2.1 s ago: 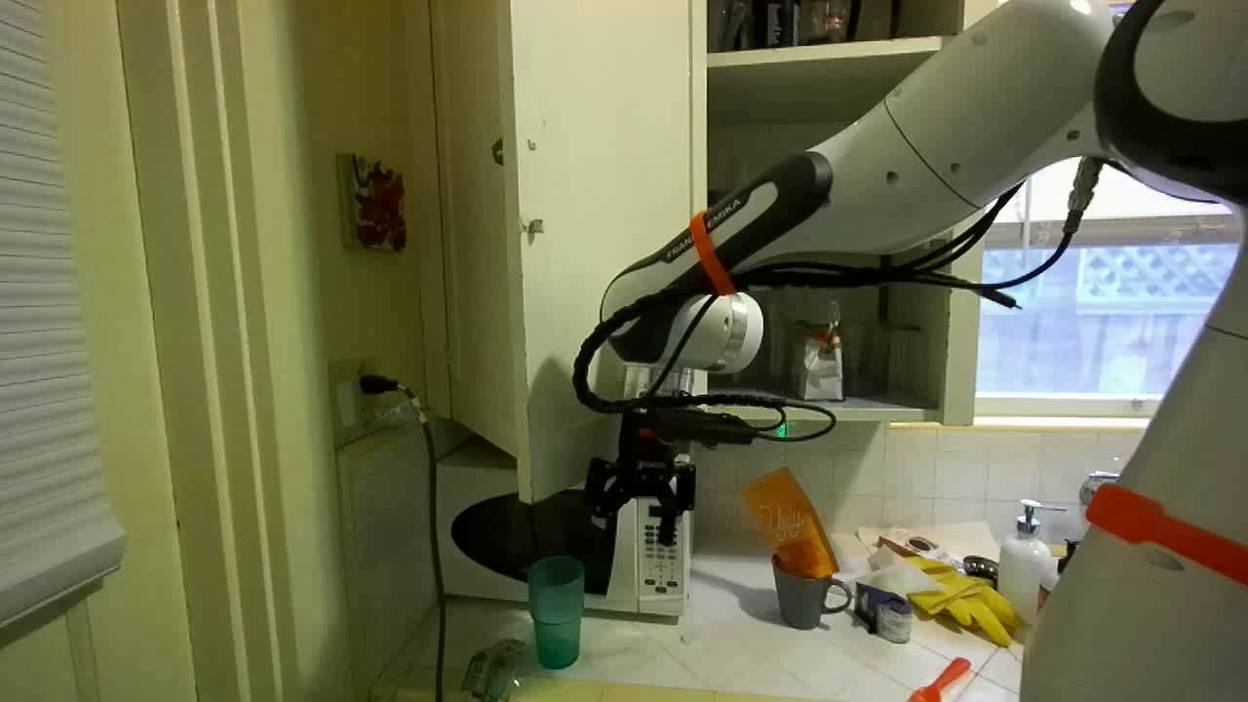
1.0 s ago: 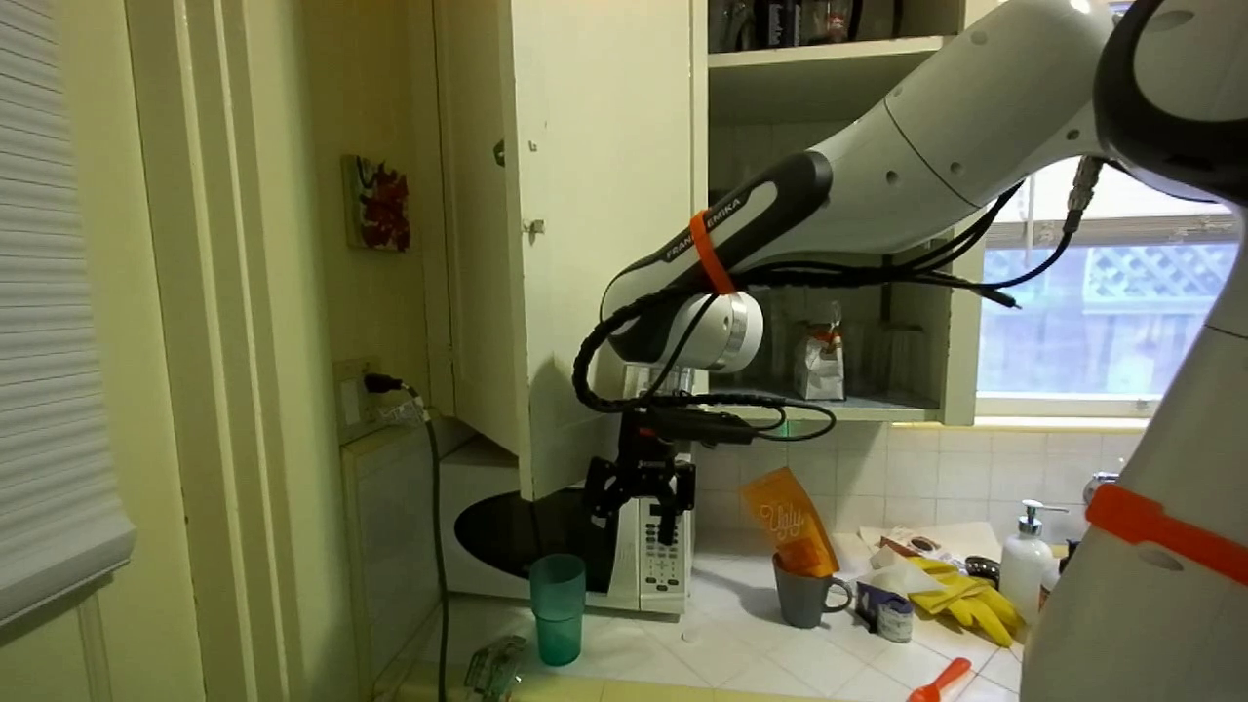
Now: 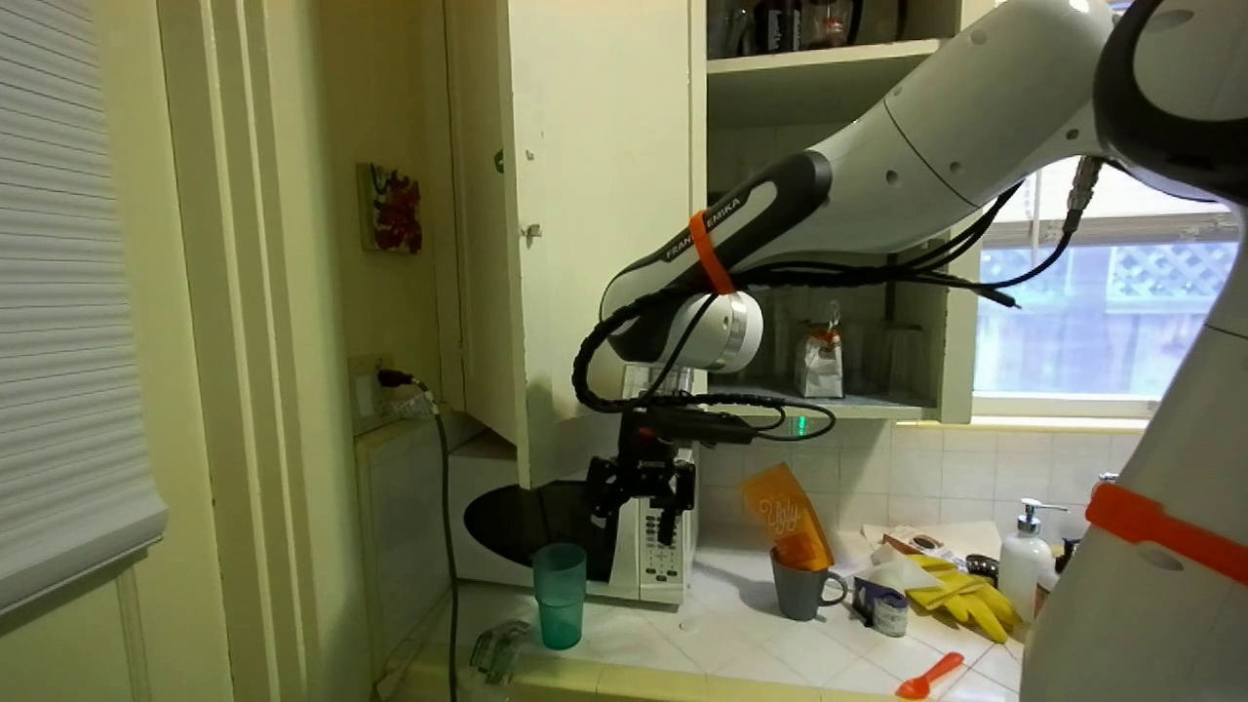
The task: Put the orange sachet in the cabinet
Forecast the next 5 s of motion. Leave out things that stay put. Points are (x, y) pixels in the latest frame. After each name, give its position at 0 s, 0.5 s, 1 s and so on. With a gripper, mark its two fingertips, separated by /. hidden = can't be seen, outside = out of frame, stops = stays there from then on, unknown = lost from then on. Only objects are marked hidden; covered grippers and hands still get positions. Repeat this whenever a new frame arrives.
orange sachet: (788, 523) (777, 519) (755, 517) stops
silver and white pouch: (819, 359) (808, 357) (786, 357) (778, 357) (778, 357) (778, 357) hidden hidden hidden hidden hidden
gripper: (665, 543)/(608, 548) (665, 543)/(608, 548) (665, 543)/(608, 548) (665, 543)/(608, 548) (665, 543)/(608, 548) (697, 549)/(637, 552) (767, 538)/(706, 545) (797, 518)/(740, 531) (804, 509)/(751, 530) (799, 490)/(754, 511) (796, 489)/(751, 509)

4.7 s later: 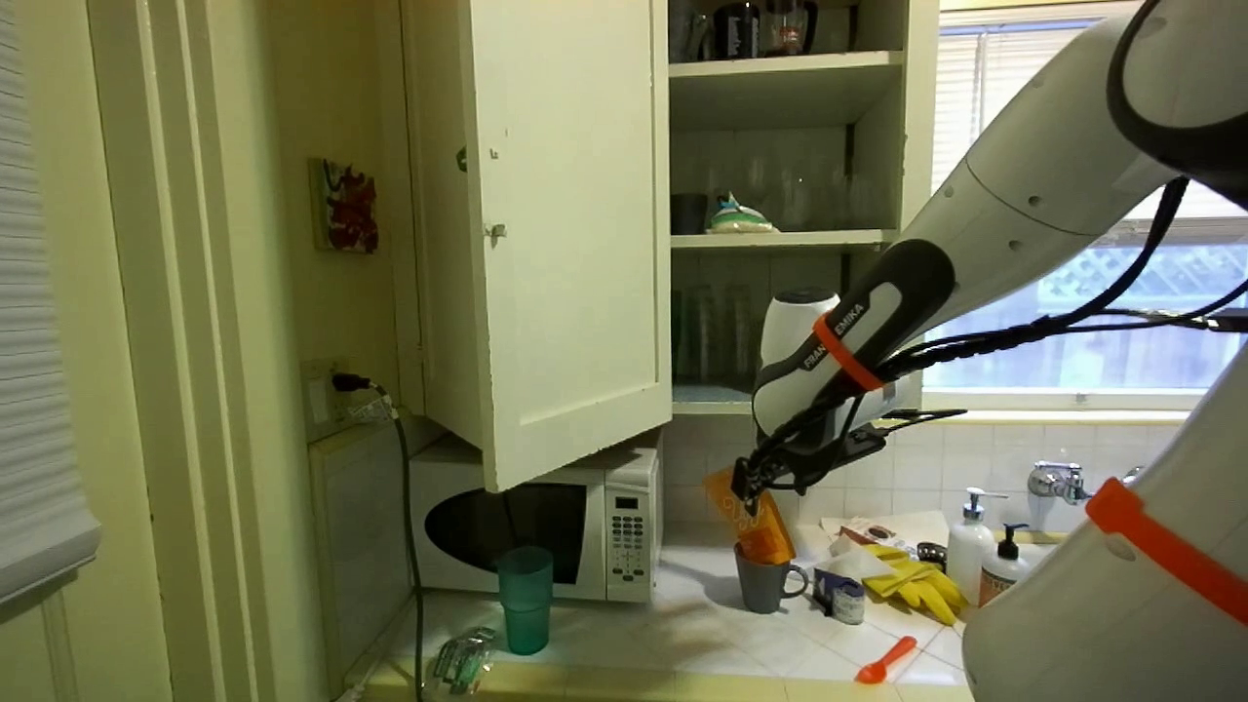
orange sachet: (749, 517) (749, 517) (749, 517) (749, 517) (749, 517) (747, 515) (734, 513) (716, 512) (729, 480) (744, 429) (759, 392)
gripper: (797, 491)/(753, 511) (805, 485)/(761, 506) (813, 472)/(770, 492) (795, 480)/(751, 493) (772, 483)/(752, 489) (752, 488)/(751, 488) (749, 465)/(748, 465) (718, 485)/(717, 485) (732, 450)/(732, 451) (753, 402)/(752, 403) (767, 368)/(767, 368)

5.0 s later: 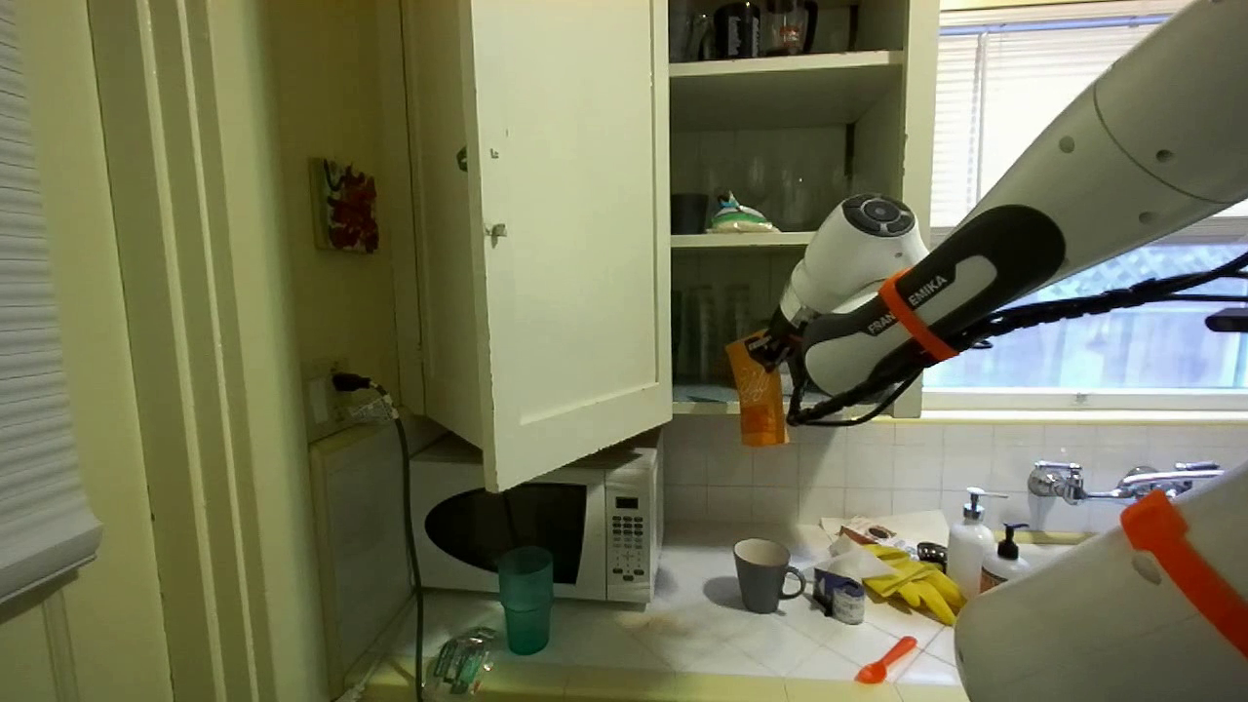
orange sachet: (759, 392) (768, 365) (777, 337) (768, 338) (756, 344) (745, 349) (739, 347) (734, 345) (742, 347) stops
gripper: (767, 368)/(767, 368) (776, 333)/(776, 333) (786, 308)/(785, 308) (793, 324)/(792, 324) (771, 332)/(770, 332) (740, 336)/(739, 336) (730, 334)/(729, 334) (744, 329)/(744, 329) (770, 326)/(759, 327) (781, 321)/(744, 323) (793, 321)/(747, 324)

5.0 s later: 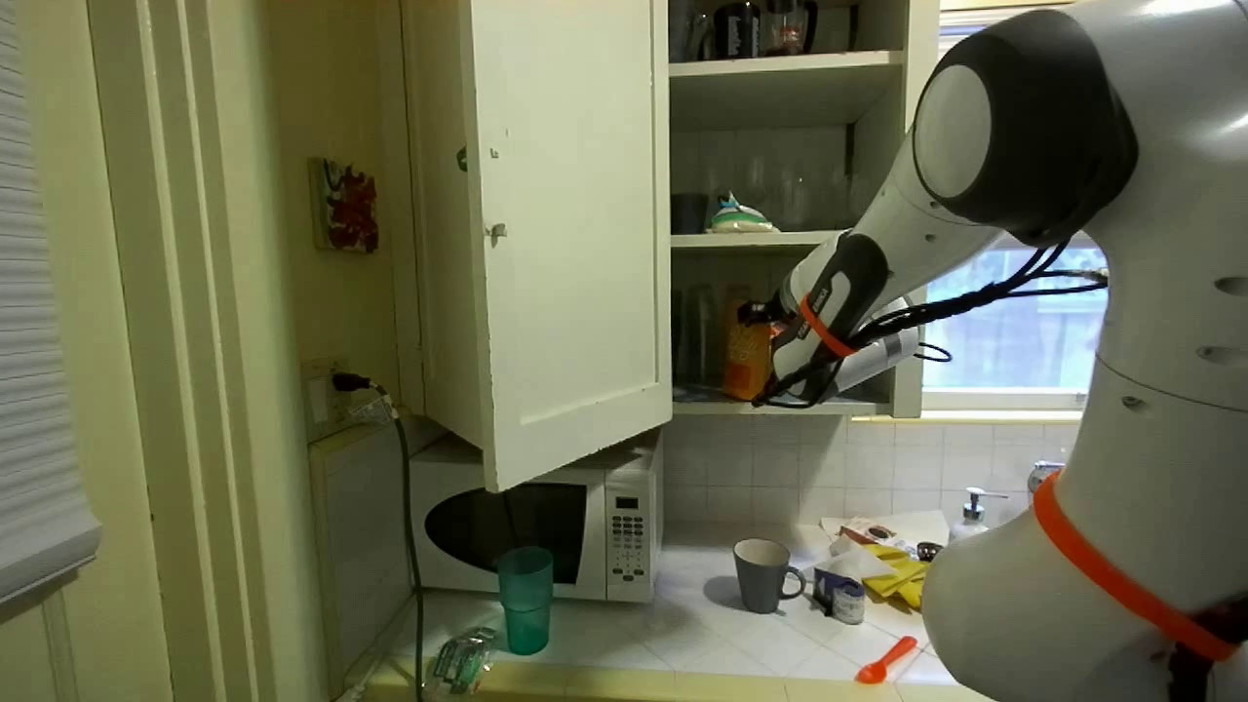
orange sachet: (749, 349) (751, 349) (749, 349) (747, 349) (743, 350) (737, 352) (726, 354) (720, 357) (723, 358) stops
gripper: (793, 321)/(747, 324) (797, 315)/(751, 321) (792, 317)/(748, 324) (775, 321)/(743, 327) (760, 324)/(752, 326) (752, 324)/(747, 325) (727, 324)/(723, 325) (732, 327)/(727, 327) (740, 328)/(735, 329) (746, 330)/(741, 331) (748, 337)/(743, 337)

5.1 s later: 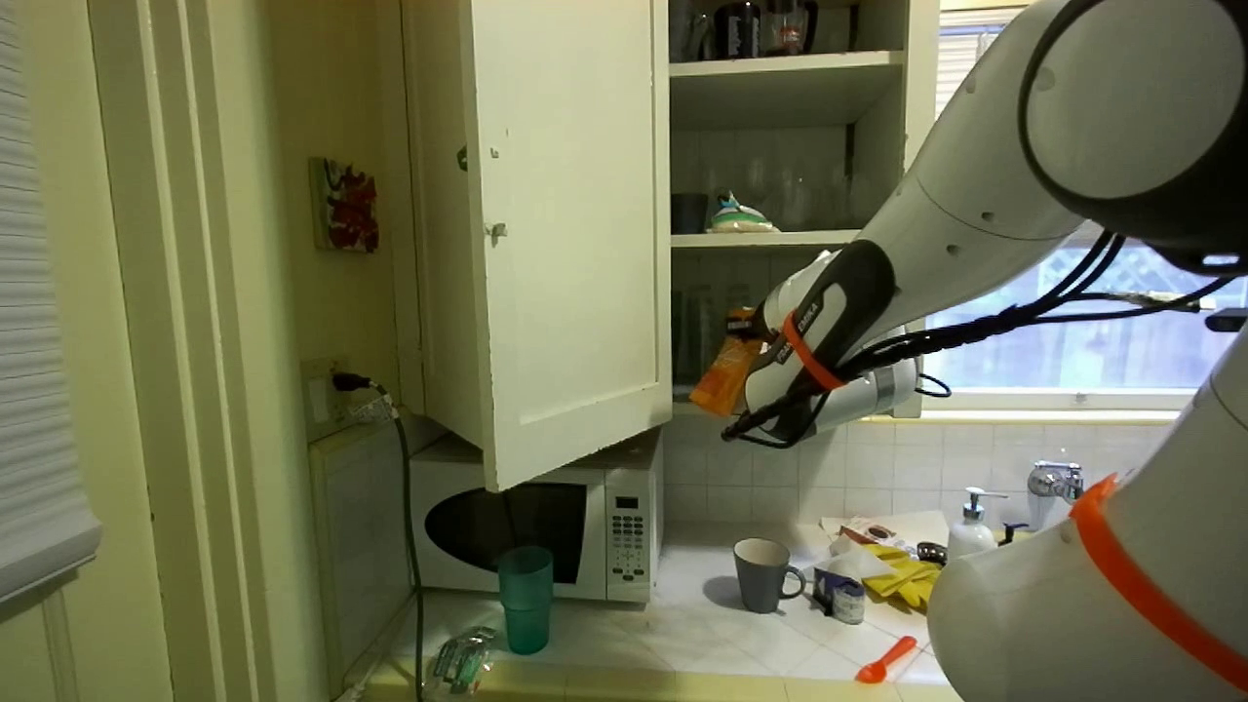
orange sachet: (727, 367) (720, 367) (710, 378) (701, 394) (696, 416) (698, 440) (695, 462) (689, 471) (694, 488) (691, 492) (682, 495)
silver and white pouch: hidden hidden hidden (727, 401) (726, 426) (729, 448) (723, 469) (716, 478) (720, 494) (716, 498) (708, 501)
gripper: (748, 337)/(742, 337) (742, 336)/(736, 336) (726, 345)/(720, 345) (717, 361)/(712, 360) (716, 380)/(711, 380) (716, 406)/(711, 406) (705, 428)/(700, 428) (701, 438)/(696, 438) (706, 458)/(702, 458) (705, 463)/(700, 464) (690, 459)/(685, 459)

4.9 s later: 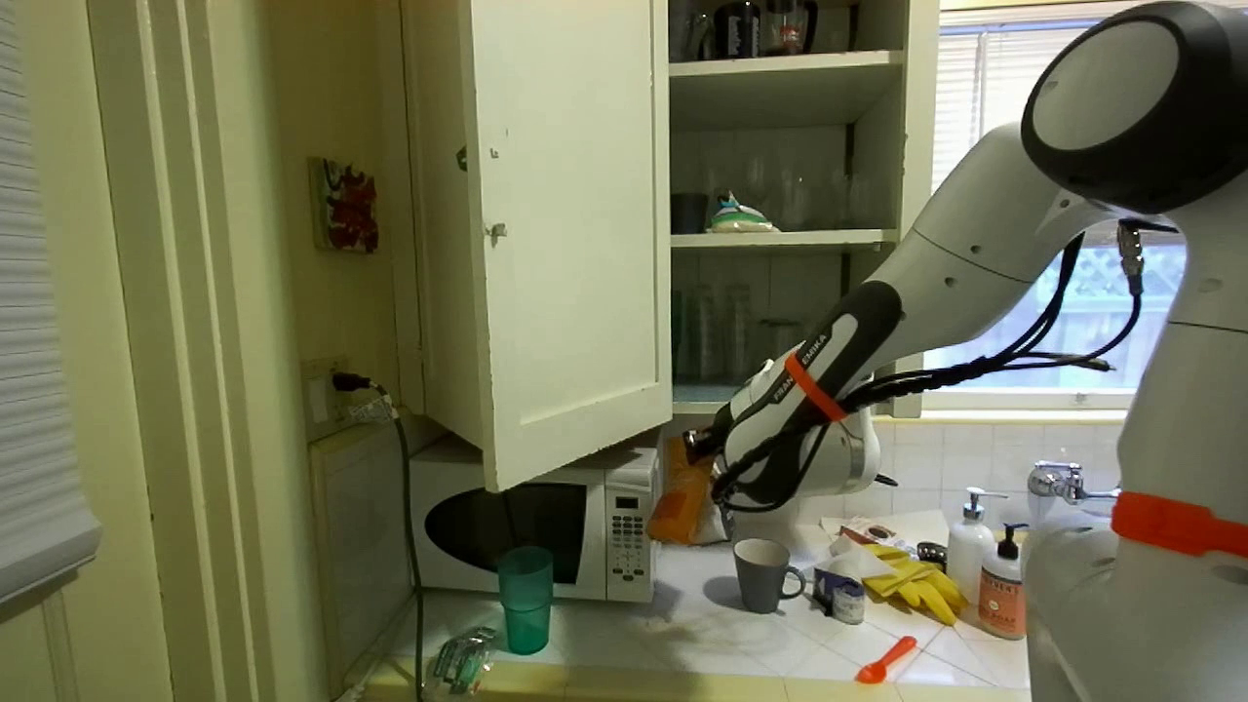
orange sachet: (684, 491) (677, 504) (684, 519) (693, 533) (697, 542) (698, 575) (697, 603) stops
silver and white pouch: (710, 497) (702, 510) (709, 525) (716, 539) (722, 550) (726, 577) (732, 593) stops
gripper: (694, 458)/(689, 458) (686, 470)/(682, 470) (694, 486)/(689, 486) (703, 500)/(698, 500) (708, 510)/(703, 510) (709, 520)/(705, 520) (715, 512)/(689, 513) (713, 500)/(674, 501) (712, 488)/(673, 489) (702, 484)/(662, 484) (702, 490)/(660, 490)

